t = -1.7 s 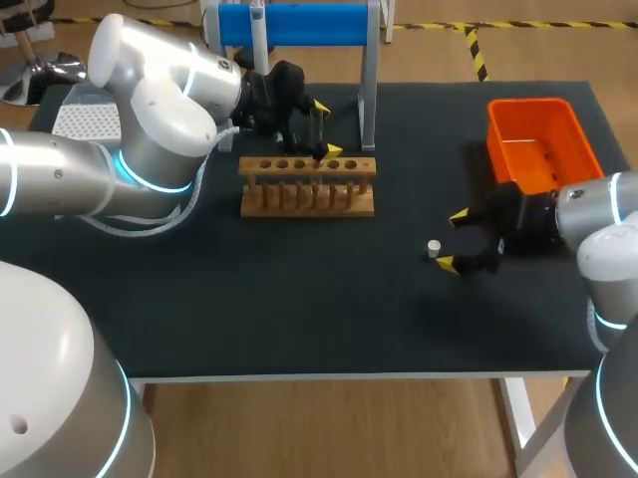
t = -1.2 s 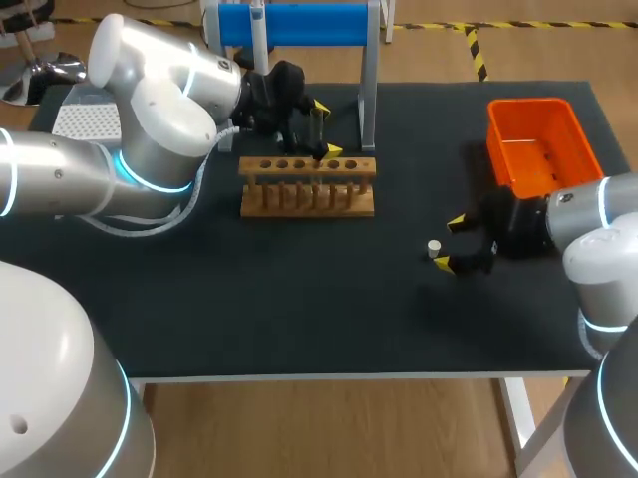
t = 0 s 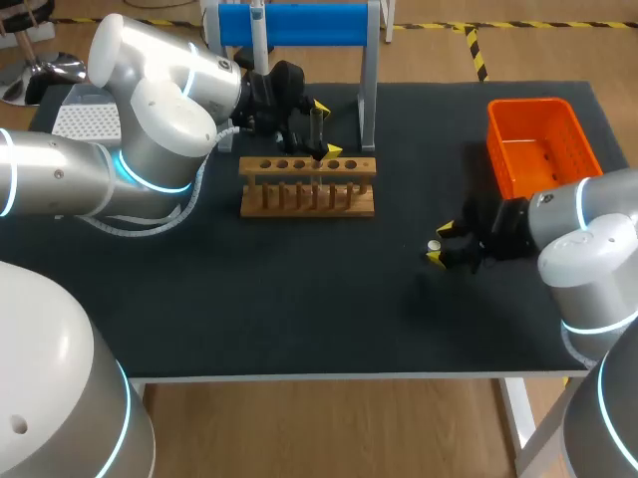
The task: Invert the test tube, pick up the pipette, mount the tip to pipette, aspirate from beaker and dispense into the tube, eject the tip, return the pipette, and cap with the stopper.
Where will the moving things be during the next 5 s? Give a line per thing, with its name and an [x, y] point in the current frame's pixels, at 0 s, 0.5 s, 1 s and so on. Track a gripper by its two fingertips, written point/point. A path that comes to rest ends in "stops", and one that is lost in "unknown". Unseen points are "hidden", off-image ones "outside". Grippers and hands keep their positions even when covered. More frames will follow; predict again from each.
small white stopper: [434, 249] [434, 249] [434, 249] [434, 249] [433, 247] [432, 244] [431, 242] [436, 194] [447, 170] [436, 155] [398, 118]
robot's right gripper: [427, 257]/[436, 237] [426, 257]/[434, 239] [425, 257]/[432, 241] [425, 256]/[431, 243] [426, 256]/[431, 244] [427, 253]/[430, 246] [425, 244]/[428, 238] [428, 189]/[430, 182] [445, 172]/[446, 165] [443, 168]/[444, 160] [395, 120]/[396, 113]

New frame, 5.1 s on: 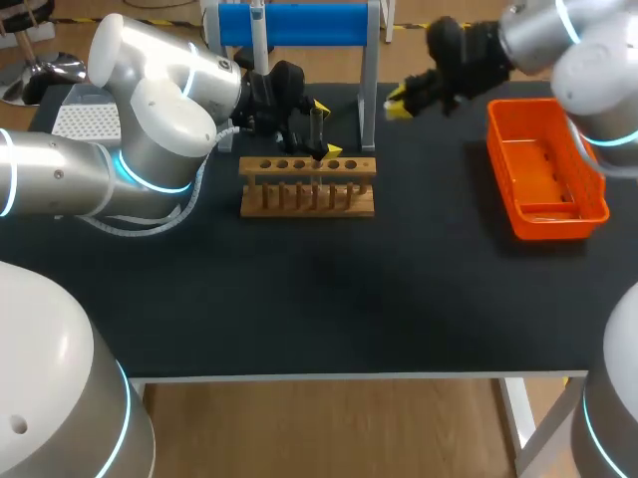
small white stopper: [391, 111] [362, 103] [333, 95] [319, 97] [318, 103] stops
robot's right gripper: [385, 112]/[386, 105] [339, 94]/[339, 88] [323, 94]/[323, 87] [314, 99]/[314, 93] [314, 106]/[315, 100] stops

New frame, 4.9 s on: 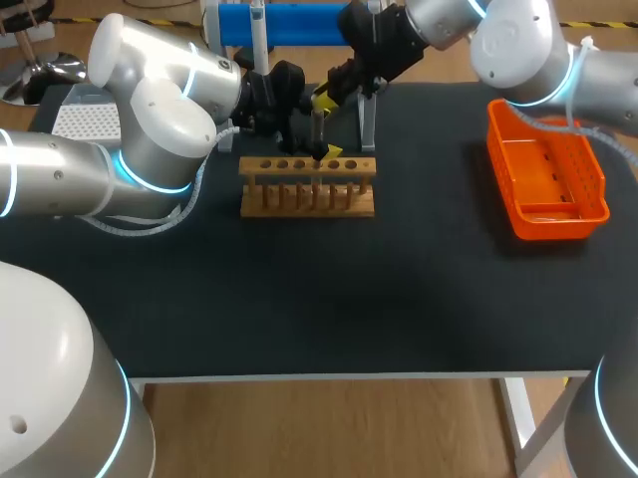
robot's right gripper: [314, 105]/[314, 99] [314, 110]/[314, 105] [314, 105]/[314, 98] [313, 108]/[313, 102] [314, 113]/[314, 108] [316, 116]/[316, 110] [324, 128]/[322, 97] [347, 130]/[339, 94] [350, 120]/[339, 85] [344, 105]/[339, 90] [341, 98]/[341, 98]

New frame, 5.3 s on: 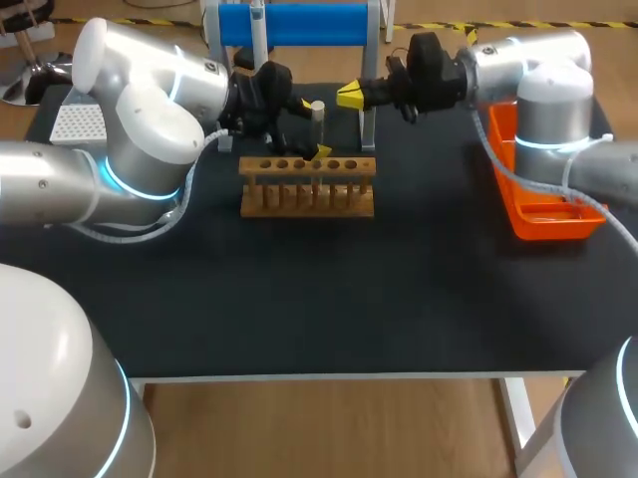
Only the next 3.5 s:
robot's right gripper: [334, 99]/[334, 99] [317, 90]/[317, 90] [315, 99]/[315, 99] [316, 106]/[316, 106] [315, 101]/[315, 101] [310, 99]/[310, 99] [311, 102]/[311, 102] [337, 81]/[334, 71]

